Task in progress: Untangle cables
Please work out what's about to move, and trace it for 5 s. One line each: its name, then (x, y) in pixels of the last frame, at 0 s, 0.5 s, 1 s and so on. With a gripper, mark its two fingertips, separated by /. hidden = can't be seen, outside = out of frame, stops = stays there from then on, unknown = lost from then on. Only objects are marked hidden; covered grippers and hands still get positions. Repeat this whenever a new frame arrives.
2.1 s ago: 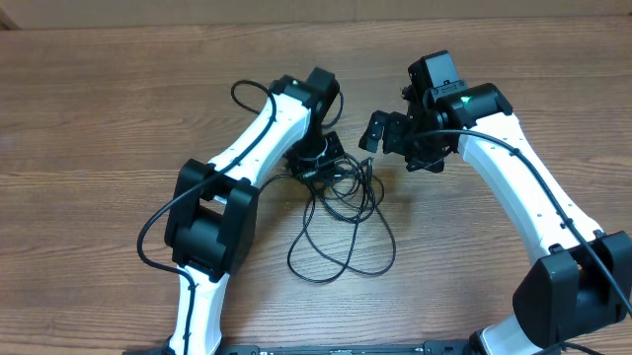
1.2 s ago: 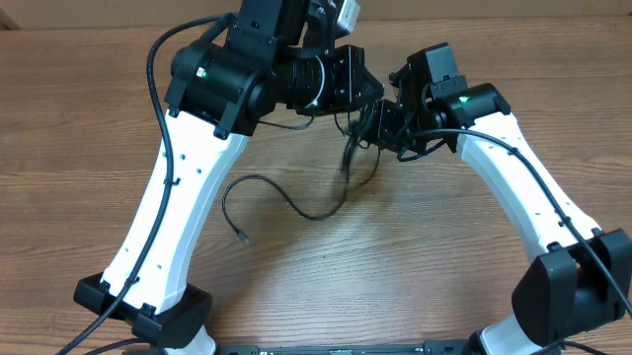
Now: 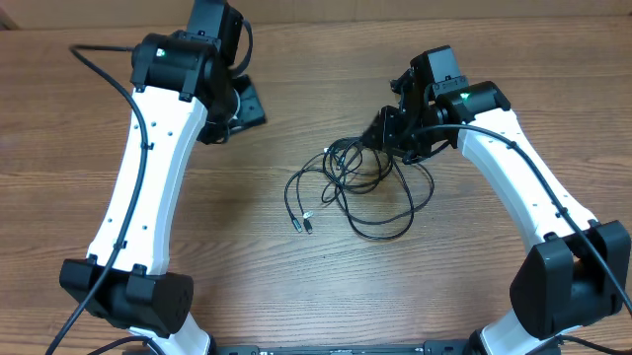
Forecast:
thick black cable with silver plugs: (355, 189) (355, 189) (345, 195) (337, 199) (337, 199) (337, 199) (339, 197) (331, 137) (330, 149) (330, 160) (353, 164)
thin black cable with white tag: (354, 179) (354, 179) (340, 186) (330, 191) (330, 191) (330, 191) (333, 169) (336, 116) (341, 129) (347, 141) (378, 178)
robot's left gripper: (228, 131)/(257, 120) (241, 157)/(290, 141) (242, 163)/(290, 147) (265, 152)/(308, 132) (278, 162)/(318, 150) (321, 176)/(326, 175) (333, 149)/(333, 149) (358, 79)/(358, 79) (363, 83)/(364, 83) (351, 89)/(351, 89) (246, 104)/(247, 103)
robot's right gripper: (364, 143)/(382, 148) (339, 156)/(374, 166) (339, 175)/(339, 175) (319, 142)/(319, 142) (342, 134)/(387, 137) (413, 122)/(459, 143) (412, 130)/(458, 149) (377, 109)/(412, 121) (351, 105)/(379, 115) (351, 135)/(351, 135) (399, 122)/(399, 122)

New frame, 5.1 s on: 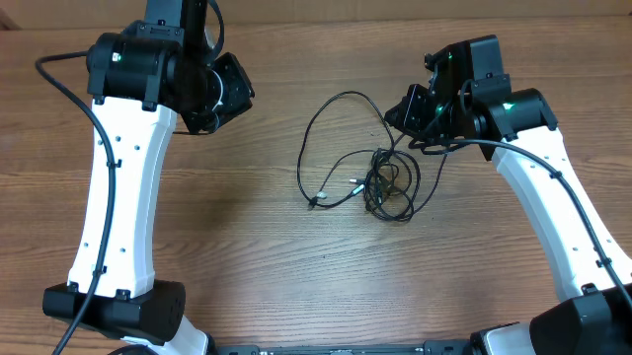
thick black cable with silver plugs: (358, 165) (358, 165) (358, 165) (336, 144) (320, 151) (323, 154) (324, 156) (324, 156) (324, 156) (324, 157) (324, 161)
thin black cable with white tag: (385, 186) (385, 186) (385, 186) (362, 154) (329, 166) stops
robot's left gripper: (241, 109)/(249, 104) (227, 120)/(260, 100) (226, 125)/(259, 105) (246, 118)/(277, 101) (257, 112)/(288, 97) (290, 146)/(324, 137) (307, 168)/(312, 167) (312, 116)/(312, 116) (274, 117)/(325, 106) (295, 143)/(318, 139) (311, 145)/(311, 145)
robot's right gripper: (391, 120)/(391, 120) (386, 161)/(409, 168) (390, 177)/(391, 177) (362, 114)/(362, 114) (357, 108)/(378, 107) (401, 94)/(455, 108) (407, 103)/(461, 118) (402, 108)/(455, 123) (396, 111)/(448, 126) stops

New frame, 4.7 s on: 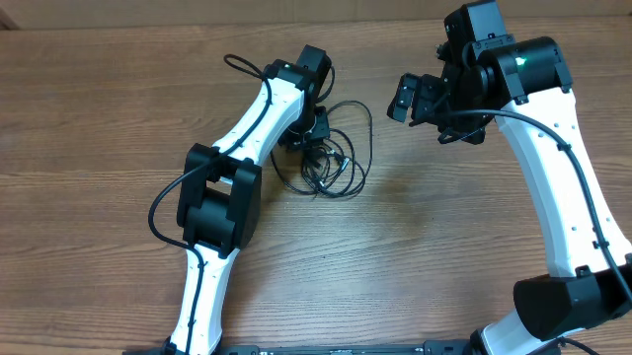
thick black cable with silver plugs: (324, 158) (324, 164) (330, 153) (332, 152) (328, 151) (320, 148) (317, 147) (317, 147) (317, 147) (317, 150) (318, 156)
thin black cable with white tag: (329, 166) (329, 172) (350, 156) (353, 156) (344, 155) (331, 158) (327, 161) stops
robot's left gripper: (303, 146)/(312, 144) (308, 153)/(309, 153) (344, 101)/(344, 101) (341, 107)/(341, 106) (320, 117)/(320, 116) (308, 116)/(309, 115) (307, 115)/(307, 115) (308, 114)/(308, 114) (312, 113)/(313, 113) (311, 108)/(311, 108) (309, 109)/(310, 108)
robot's right gripper: (394, 115)/(445, 130) (395, 116)/(446, 131) (330, 132)/(379, 131) (335, 138)/(364, 133) (343, 133)/(372, 124) (328, 151)/(351, 141) (316, 168)/(340, 154) (321, 161)/(334, 153) (318, 149)/(337, 139) (320, 148)/(335, 141) (330, 143)/(330, 143)

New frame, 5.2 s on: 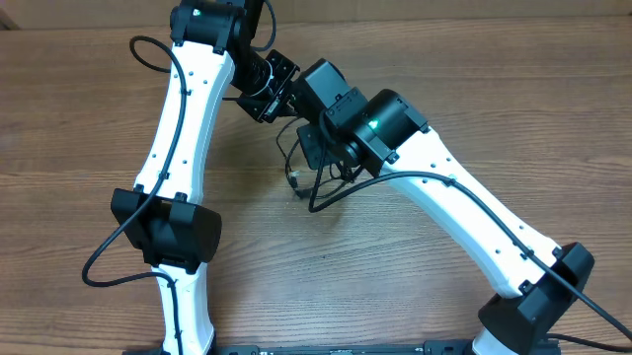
thick black cable with silver plugs: (318, 158) (317, 166) (315, 175) (314, 183) (324, 178) (325, 177) (324, 177) (327, 176) (328, 175) (337, 171) (332, 182)
thin black cable with white tag: (323, 160) (321, 164) (319, 168) (317, 172) (338, 160) (338, 158) (334, 158) (334, 157) (335, 159) (340, 161) (335, 172)
robot's left gripper: (300, 113)/(302, 109) (278, 128)/(307, 96) (296, 117)/(325, 85) (313, 114)/(333, 95) (304, 118)/(331, 89) (309, 121)/(333, 93) (315, 117)/(338, 92) (312, 114)/(331, 94) (319, 118)/(335, 99) (328, 104)/(329, 102) (308, 105)/(314, 99)
robot's right gripper: (326, 140)/(326, 140) (348, 121)/(348, 121) (338, 128)/(338, 128) (315, 134)/(315, 134) (345, 113)/(345, 113) (347, 105)/(347, 105) (335, 112)/(335, 112) (325, 119)/(325, 119) (324, 120)/(324, 120) (324, 122)/(324, 122) (320, 126)/(320, 126)

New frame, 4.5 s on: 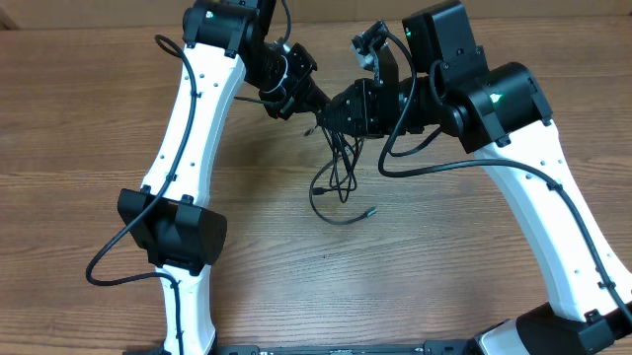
thick black cable with silver plugs: (337, 171) (332, 182) (332, 191) (339, 168) (348, 143) (352, 140) (349, 148) (345, 155) (340, 157) (334, 156) (330, 154)
thin black cable with white tag: (340, 161) (335, 172) (331, 183) (329, 188) (331, 190) (333, 196) (334, 207) (335, 217) (335, 221) stops
robot's left gripper: (328, 104)/(329, 102) (308, 105)/(314, 99) (272, 113)/(290, 95) (251, 121)/(278, 93) (249, 123)/(281, 92) (254, 123)/(292, 93) (254, 88)/(296, 68) (262, 104)/(297, 60) (283, 108)/(296, 51) (295, 98)/(300, 60) (295, 95)/(299, 64)
robot's right gripper: (324, 122)/(324, 122) (320, 126)/(320, 126) (345, 111)/(345, 111) (350, 75)/(350, 75) (392, 51)/(392, 51) (405, 40)/(405, 40) (397, 45)/(397, 45) (378, 53)/(378, 53) (336, 62)/(336, 62) (326, 57)/(326, 57) (324, 39)/(324, 39)

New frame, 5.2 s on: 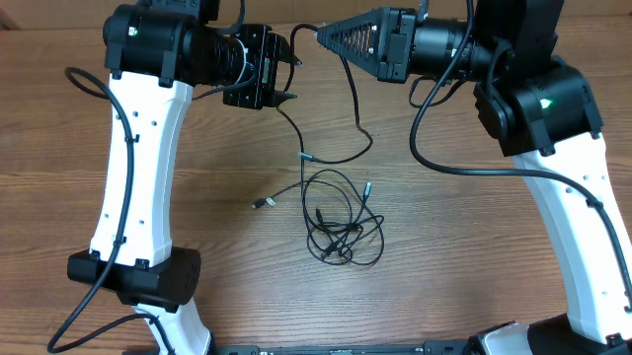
thick black cable with silver plugs: (330, 152) (331, 151) (331, 151) (331, 152) (331, 154) (330, 160) (317, 142) (296, 105) (294, 81) (298, 85) (304, 80)
thin black cable with white tag: (335, 223) (335, 223) (335, 223) (335, 223) (335, 223) (335, 221) (333, 209) (330, 193) (328, 181) stops
robot's left gripper: (295, 93)/(298, 66) (295, 91)/(298, 70) (295, 89)/(297, 72) (291, 88)/(293, 73) (290, 81)/(290, 80) (290, 57)/(290, 57) outside outside outside outside outside
robot's right gripper: (324, 37)/(324, 37) (324, 34)/(324, 34) (324, 35)/(324, 35) (324, 35)/(324, 35) (324, 37)/(324, 37) (371, 44)/(372, 45) (421, 61)/(433, 69) (425, 67)/(442, 76) (421, 71)/(440, 82) (420, 77)/(440, 89) (420, 80)/(441, 92)

